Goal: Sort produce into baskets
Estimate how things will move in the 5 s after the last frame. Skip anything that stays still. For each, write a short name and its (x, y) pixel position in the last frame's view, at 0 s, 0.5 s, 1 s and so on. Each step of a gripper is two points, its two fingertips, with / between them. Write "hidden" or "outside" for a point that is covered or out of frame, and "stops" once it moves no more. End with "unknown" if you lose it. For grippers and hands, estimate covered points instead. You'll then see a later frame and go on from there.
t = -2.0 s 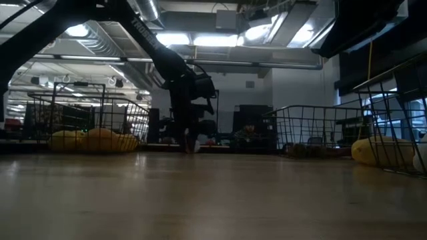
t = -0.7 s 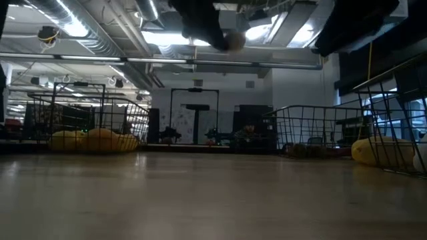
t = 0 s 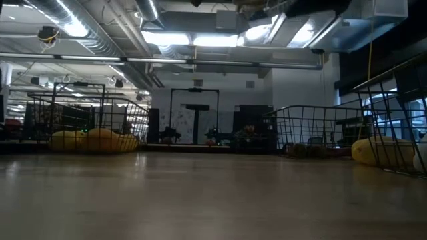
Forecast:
robot's left gripper: outside (257, 4)/(258, 1) outside outside outside (236, 7)/outside (230, 13)/outside stops
robot's right gripper: (286, 1)/(287, 19) outside outside outside outside outside outside outside outside outside outside

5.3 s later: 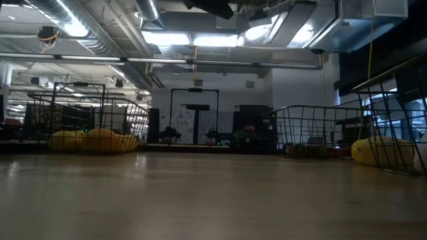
yellow lemon: (386, 151) (388, 152) (388, 152) (388, 152) (388, 152) (388, 152) (388, 152) (388, 152) (389, 152) (391, 152) (360, 133)
yellow lemon: (368, 151) (368, 151) (368, 151) (368, 151) (368, 151) (368, 151) (368, 151) (368, 151) (366, 151) (362, 151) (353, 151)
robot's left gripper: (230, 15)/outside (230, 14)/outside (227, 12)/outside (210, 13)/(202, 1) (209, 61)/(204, 49) (212, 61)/(207, 51) (214, 68)/(209, 59) (210, 74)/(205, 65) stops
robot's right gripper: outside outside outside (401, 49)/(406, 62) (371, 81)/(382, 81) (393, 115)/(404, 113) (404, 131)/(414, 127) outside outside outside (420, 145)/(419, 140)

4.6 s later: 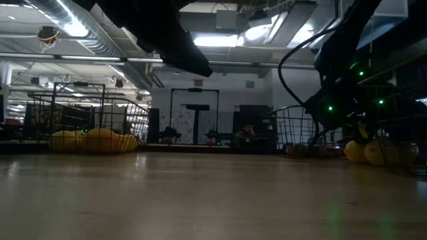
white garlic bulb: hidden (408, 147) (394, 136) (376, 133) (363, 115) (350, 96) (359, 68) (402, 25) hidden hidden hidden
yellow lemon: (391, 152) (358, 128) (346, 110) (333, 111) (331, 126) (329, 142) (326, 152) (324, 155) (321, 156) (318, 157) (317, 158)
yellow lemon: (361, 151) (352, 151) (347, 151) (347, 151) hidden hidden hidden hidden hidden hidden hidden
robot's left gripper: (210, 73)/(205, 64) (210, 73)/(205, 64) (210, 73)/(206, 63) (218, 65)/(216, 55) (259, 89)/(268, 86) (266, 118)/(275, 115) (267, 122)/(276, 120) stops
robot's right gripper: outside (413, 140)/(413, 136) (399, 129)/(400, 126) (374, 133)/(377, 132) (357, 135)/(360, 134) (346, 118)/(350, 119) (349, 56)/(351, 63) (414, 13)/(409, 27) outside outside outside

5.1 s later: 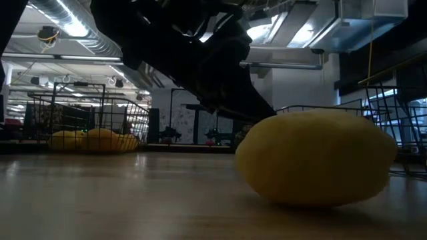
robot's left gripper: (268, 122)/(276, 119) (268, 122)/(276, 119) (266, 124)/(275, 121) (266, 124)/(275, 120) (265, 126)/(274, 121) (265, 126)/(274, 122) (265, 126)/(274, 122) (264, 128)/(272, 125) (263, 129)/(272, 126) (263, 130)/(271, 126) (261, 132)/(269, 130)
robot's right gripper: outside outside outside outside (369, 46)/(383, 50) (371, 86)/(393, 87) (366, 106)/(385, 104) (356, 118)/(385, 117) (352, 127)/(380, 123) (353, 143)/(380, 135) (357, 155)/(385, 146)

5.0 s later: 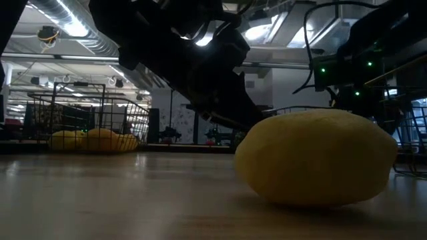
yellow lemon: hidden hidden hidden hidden hidden (357, 109) (327, 86) (271, 44) (246, 42) (239, 35) (234, 20)
black wire basket: (314, 131) (304, 129) (304, 129) (304, 129) (309, 131) stops
robot's left gripper: (261, 132)/(269, 130) (261, 132)/(269, 129) (261, 132)/(269, 129) (261, 132)/(269, 129) (261, 132)/(269, 129) (261, 132)/(269, 129) (243, 74)/(247, 65) (221, 14)/outside (224, 12)/outside (227, 14)/outside (223, 26)/outside
robot's right gripper: (356, 154)/(384, 146) (361, 155)/(383, 148) (363, 155)/(383, 149) (364, 155)/(382, 149) (357, 147)/(374, 141) (364, 133)/(379, 127) (323, 84)/(335, 91) (265, 34)/(269, 58) (240, 34)/(241, 61) (236, 25)/(237, 53) (232, 8)/(229, 33)

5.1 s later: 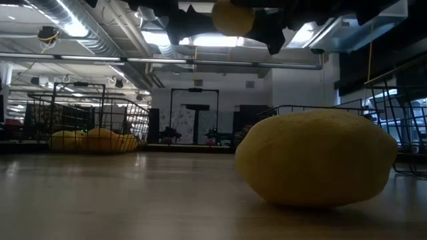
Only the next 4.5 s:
yellow lemon: (233, 17) (229, 4) (226, 2) (224, 5) (202, 16) (165, 31) (133, 51) (118, 79) (108, 109) (107, 125)
robot's left gripper: (224, 25)/outside (227, 20)/outside (228, 17)/outside (228, 12)/outside (212, 22)/outside (166, 33)/(171, 19) (130, 51)/(140, 48) (113, 78)/(125, 79) (106, 105)/(118, 108) (106, 124)/(117, 128)
robot's right gripper: (232, 7)/(229, 32) outside/(224, 15) outside/(221, 12) outside/(221, 19) (253, 6)/(245, 35) (251, 25)/(246, 51) (247, 39)/(245, 62) (245, 45)/(245, 65) (243, 54)/(244, 71) (243, 57)/(244, 73)

